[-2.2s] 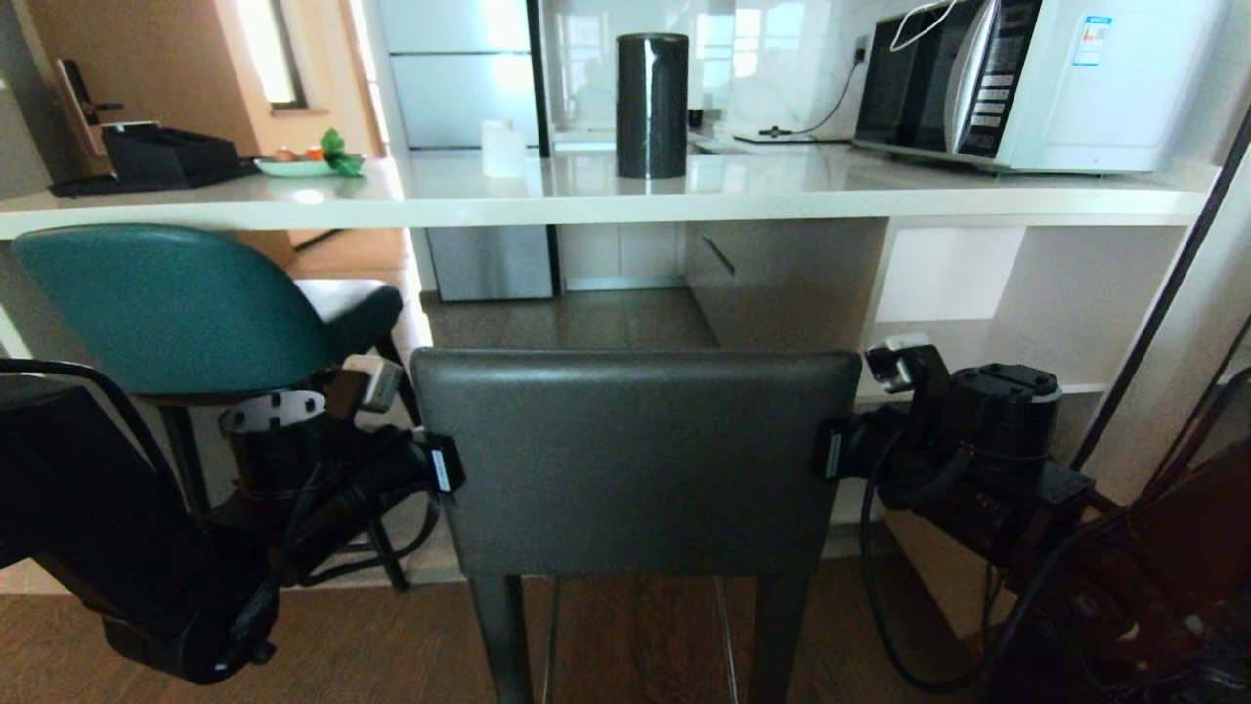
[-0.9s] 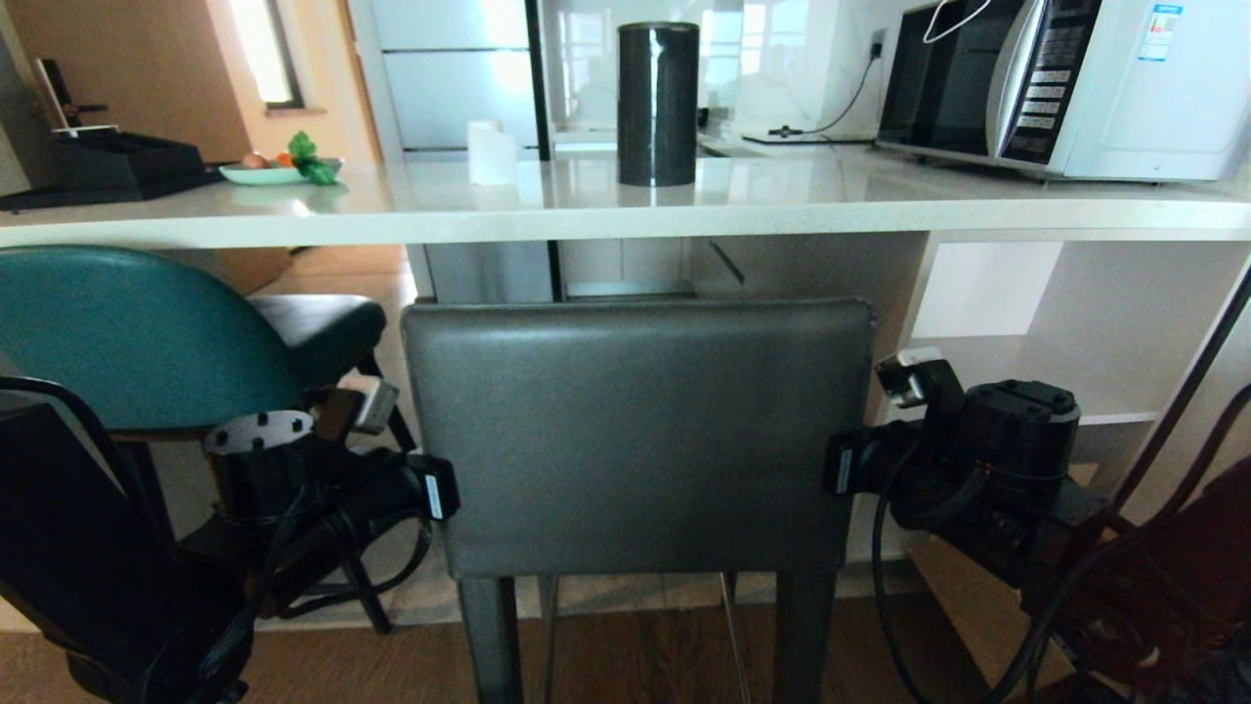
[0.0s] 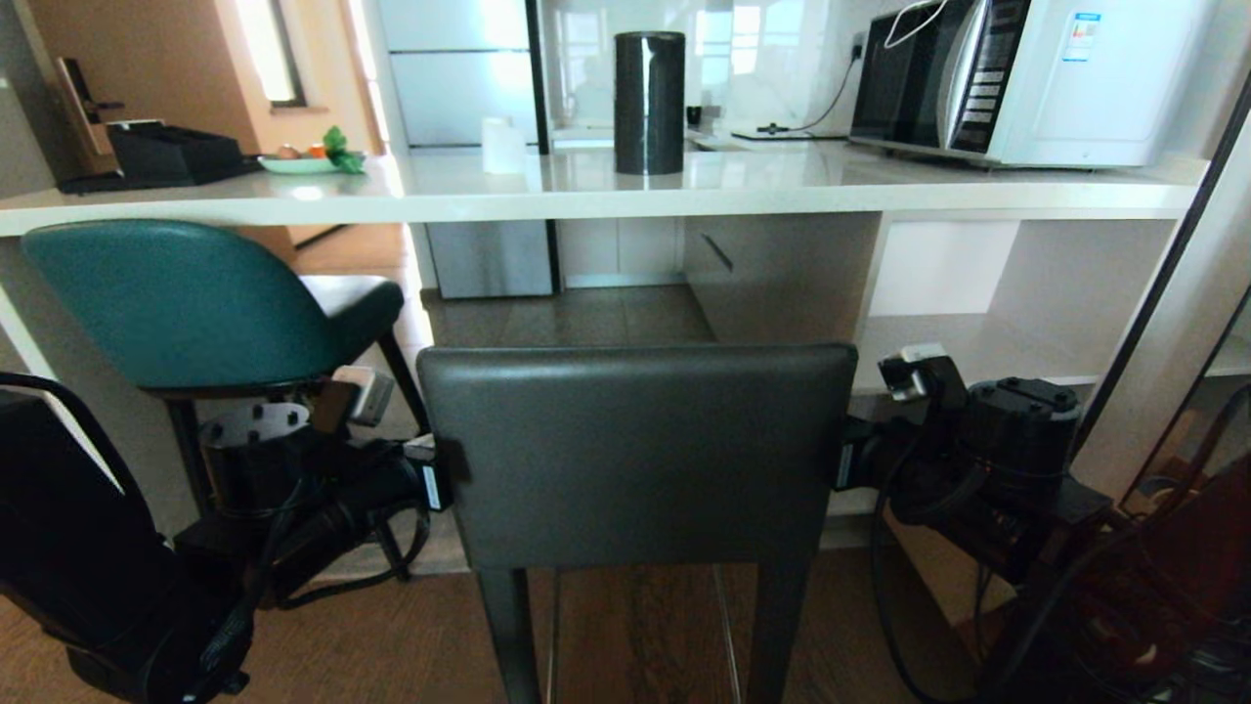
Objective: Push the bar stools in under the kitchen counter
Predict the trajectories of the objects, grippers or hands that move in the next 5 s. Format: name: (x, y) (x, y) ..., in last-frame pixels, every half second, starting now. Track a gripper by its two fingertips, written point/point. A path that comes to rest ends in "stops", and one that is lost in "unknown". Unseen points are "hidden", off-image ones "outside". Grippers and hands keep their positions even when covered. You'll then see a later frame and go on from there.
robot's left gripper: (472, 414)/(475, 414) (462, 403)/(464, 404) (507, 398)/(510, 399) (535, 419)/(537, 420) (533, 412)/(535, 413) (525, 390)/(528, 391) stops
robot's right gripper: (821, 391)/(824, 391) (817, 386)/(820, 385) (801, 384)/(803, 384) (784, 352)/(787, 352) (778, 353)/(780, 353) (782, 366)/(784, 365) (774, 367)/(777, 367) stops

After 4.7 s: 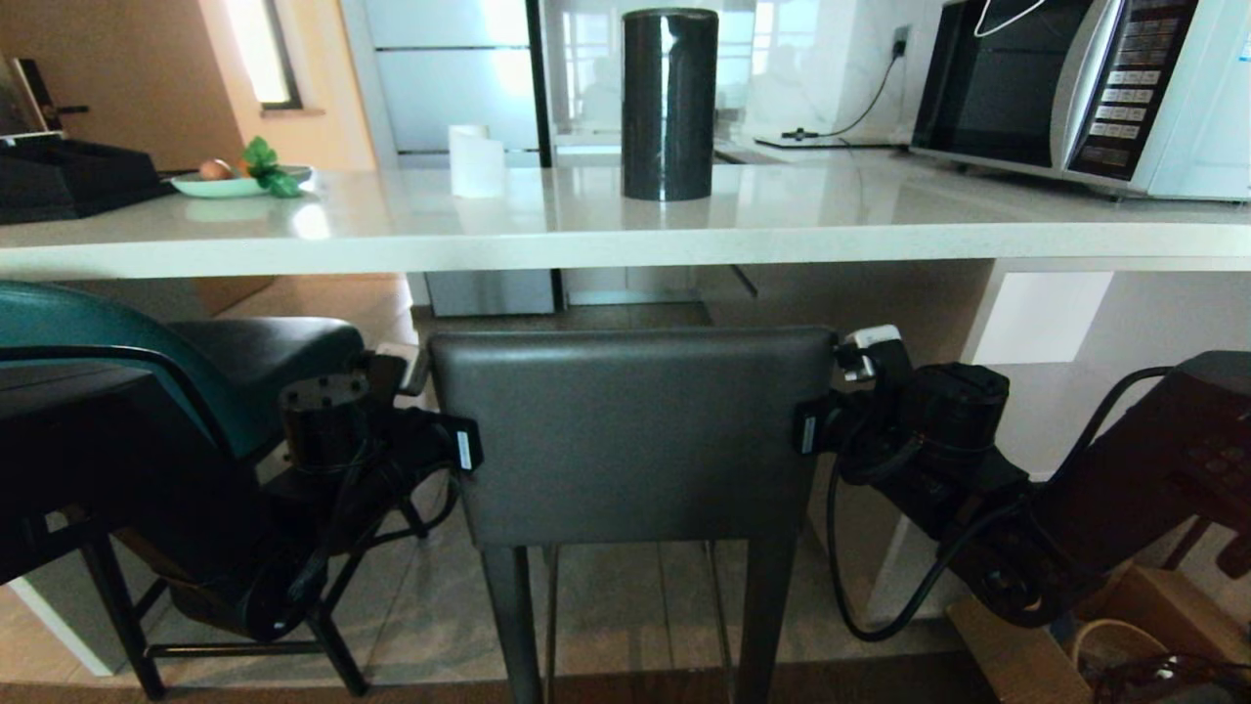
robot's left gripper: (519, 393)/(522, 394) (519, 392)/(522, 393) (519, 391)/(521, 392) (496, 396)/(498, 397) (459, 401)/(461, 402) (420, 422)/(423, 422) (344, 393)/(347, 393) (170, 445)/(174, 446) outside outside outside
robot's right gripper: (771, 366)/(774, 365) (771, 366)/(774, 366) (774, 366)/(777, 365) (794, 357)/(797, 356) (828, 352)/(830, 352) (859, 376)/(862, 375) (984, 368)/(988, 367) (1224, 376)/(1229, 377) outside outside outside

